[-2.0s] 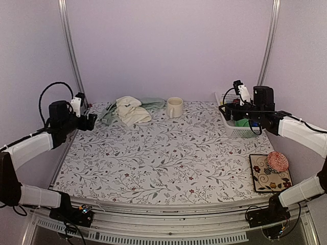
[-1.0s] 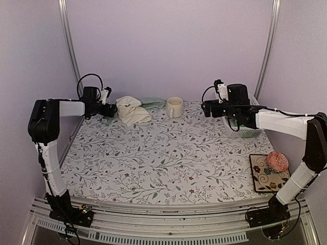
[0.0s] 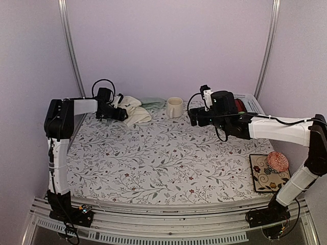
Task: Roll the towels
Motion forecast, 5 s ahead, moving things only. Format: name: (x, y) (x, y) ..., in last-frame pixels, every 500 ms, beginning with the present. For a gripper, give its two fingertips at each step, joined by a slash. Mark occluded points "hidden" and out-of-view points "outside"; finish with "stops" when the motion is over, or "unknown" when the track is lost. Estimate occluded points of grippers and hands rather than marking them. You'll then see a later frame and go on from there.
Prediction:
cream towel: (132, 111) (132, 111) (134, 111) (127, 115) (131, 131) (142, 143) (145, 146) (145, 146) (145, 146) (146, 147) (155, 146)
robot's left gripper: (117, 115)/(127, 117) (120, 119)/(128, 120) (126, 118)/(126, 118) (124, 99)/(124, 99) (131, 130)/(131, 130) (155, 135)/(157, 136) (114, 105)/(126, 109) (104, 124)/(116, 130) (100, 122)/(111, 132) (96, 122)/(108, 130) (100, 120)/(107, 134)
robot's right gripper: (188, 113)/(208, 108) (187, 116)/(207, 110) (187, 117)/(207, 111) (171, 128)/(189, 115) (144, 159)/(157, 138) (164, 137)/(185, 120) (154, 151)/(171, 135) (162, 169)/(180, 156) (171, 166)/(186, 159) (174, 166)/(175, 166) (194, 141)/(195, 141)

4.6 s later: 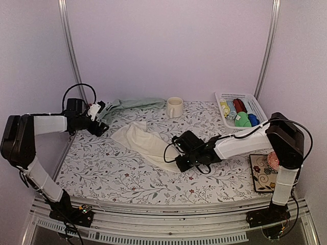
cream towel: (146, 147) (159, 146) (169, 145) stops
robot's left gripper: (96, 119)/(108, 128) (105, 126)/(109, 143) (125, 143)/(121, 159) (135, 151)/(130, 159) (135, 151)/(133, 155) (136, 153)/(136, 153) (138, 151)/(135, 157) (137, 146)/(135, 152) (134, 146)/(132, 152) stops
robot's right gripper: (180, 162)/(180, 162) (204, 141)/(205, 140) (215, 138)/(216, 138) stops

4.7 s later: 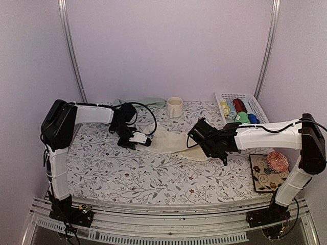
cream towel: (171, 143) (170, 145) (169, 146) (165, 148) (151, 150) (149, 152) (150, 152) (150, 152) (150, 152) (155, 152) (154, 162)
robot's left gripper: (135, 146)/(133, 150) (133, 149)/(132, 151) (131, 151)/(131, 151) (122, 136)/(122, 136) (106, 139)/(106, 139) (107, 142)/(107, 142) (108, 143)/(108, 143) (108, 144)/(108, 144) (109, 144)/(109, 144) (98, 124)/(98, 124) (84, 125)/(84, 126)
robot's right gripper: (214, 140)/(215, 140) (213, 140)/(214, 140) (212, 140)/(213, 140) (197, 146)/(197, 146) (163, 167)/(167, 160) (165, 163)/(176, 152) (169, 158)/(176, 152) (169, 160)/(176, 155) (173, 157)/(174, 156) (197, 124)/(197, 123) (205, 126)/(206, 125)

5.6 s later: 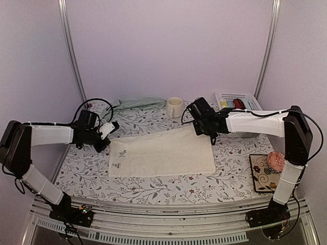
cream towel: (163, 155) (162, 155) (161, 155) (160, 156) (160, 158) (160, 158) (160, 160) (160, 160) stops
robot's left gripper: (109, 142)/(109, 142) (112, 133)/(112, 133) (111, 134)/(111, 134) (109, 144)/(109, 144) (108, 150)/(108, 150) (107, 156)/(107, 156) (107, 161)/(107, 161) stops
robot's right gripper: (205, 122)/(206, 122) (206, 124)/(207, 124) (207, 131)/(208, 131) (207, 143)/(208, 143) (211, 146)/(211, 146) (210, 150)/(210, 150) (211, 154)/(212, 154) (210, 159)/(210, 159) (213, 158)/(213, 158) (211, 165)/(212, 165) (211, 167)/(212, 166)

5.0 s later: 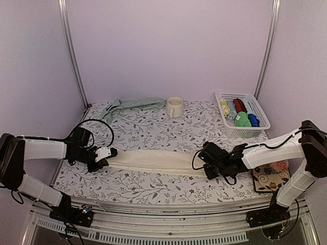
cream towel: (160, 162) (160, 162) (160, 162) (160, 162) (160, 162) (160, 162) (160, 162) (160, 162) (160, 162) (161, 166) (163, 170)
robot's left gripper: (107, 164)/(107, 164) (105, 158)/(107, 169) (106, 128)/(110, 138) (120, 140)/(121, 141) (120, 151)/(120, 151) (112, 142)/(116, 146) (105, 124)/(115, 132) (117, 136)/(122, 142) (127, 153)/(129, 156) (118, 139)/(123, 148) (114, 144)/(120, 150)
robot's right gripper: (211, 167)/(213, 166) (205, 165)/(216, 160) (198, 150)/(209, 147) (201, 152)/(205, 151) (203, 157)/(206, 156) (205, 153)/(208, 153) (199, 145)/(212, 142) (178, 154)/(187, 151) (163, 160)/(168, 157) (165, 168)/(169, 165) (174, 175)/(181, 168)

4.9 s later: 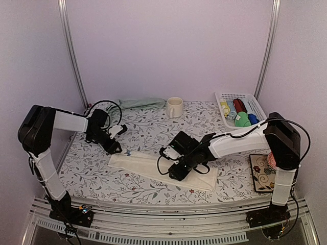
cream towel: (163, 170) (163, 169) (163, 168) (163, 168) (162, 166) (161, 163) (161, 160) (160, 154) stops
robot's left gripper: (115, 144)/(120, 151) (113, 142)/(118, 148) (115, 135)/(120, 140) (117, 142)/(122, 145) (119, 146)/(122, 148) (121, 148)/(121, 148) (118, 136)/(118, 136) (114, 133)/(114, 133) (110, 130)/(117, 134) (115, 115)/(124, 123) (132, 132)/(138, 136)
robot's right gripper: (171, 176)/(178, 169) (188, 169)/(200, 163) (205, 165)/(218, 164) (206, 166)/(217, 166) (206, 168)/(215, 168) (209, 168)/(210, 168) (211, 153)/(211, 153) (211, 147)/(212, 147) (205, 145)/(212, 144) (178, 136)/(189, 134) (149, 149)/(156, 146)

